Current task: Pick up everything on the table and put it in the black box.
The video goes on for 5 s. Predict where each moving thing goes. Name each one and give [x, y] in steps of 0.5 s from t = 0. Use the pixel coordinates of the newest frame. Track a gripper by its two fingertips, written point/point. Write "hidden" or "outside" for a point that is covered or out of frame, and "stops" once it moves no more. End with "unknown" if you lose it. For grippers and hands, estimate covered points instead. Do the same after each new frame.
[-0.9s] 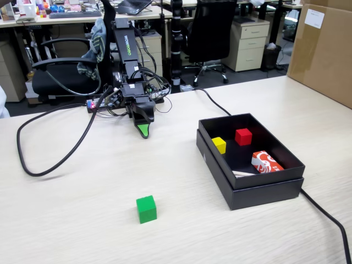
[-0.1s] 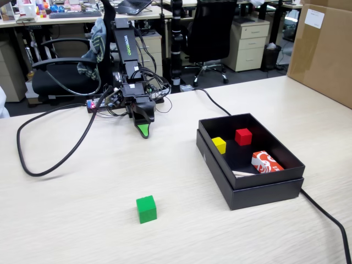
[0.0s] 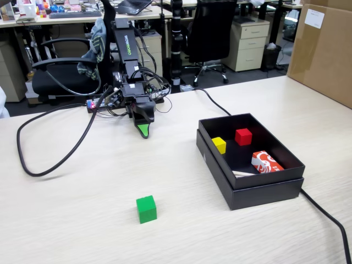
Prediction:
green cube: [146, 210] [146, 210] [146, 210] [146, 210] [146, 208] [144, 200] [161, 178] [204, 136] [233, 131] [238, 156] [239, 159]
black robot gripper: [146, 137]/[151, 122] [144, 128]/[151, 122] [137, 136]/[142, 129] [141, 171]/[144, 173] [143, 198]/[146, 208] [143, 196]/[144, 206] [159, 179]/[163, 187] [200, 139]/[211, 141] [228, 134]/[242, 136] [230, 152]/[251, 152] [214, 144]/[236, 139]

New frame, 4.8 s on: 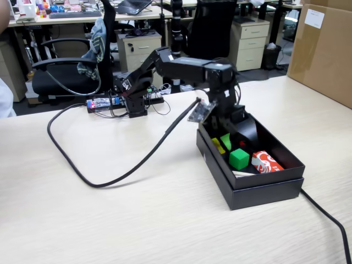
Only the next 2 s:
black robot gripper: [229, 150]/[256, 147] [191, 134]/[205, 125] [152, 119]/[153, 103] [146, 133]/[147, 117] [144, 137]/[147, 117]

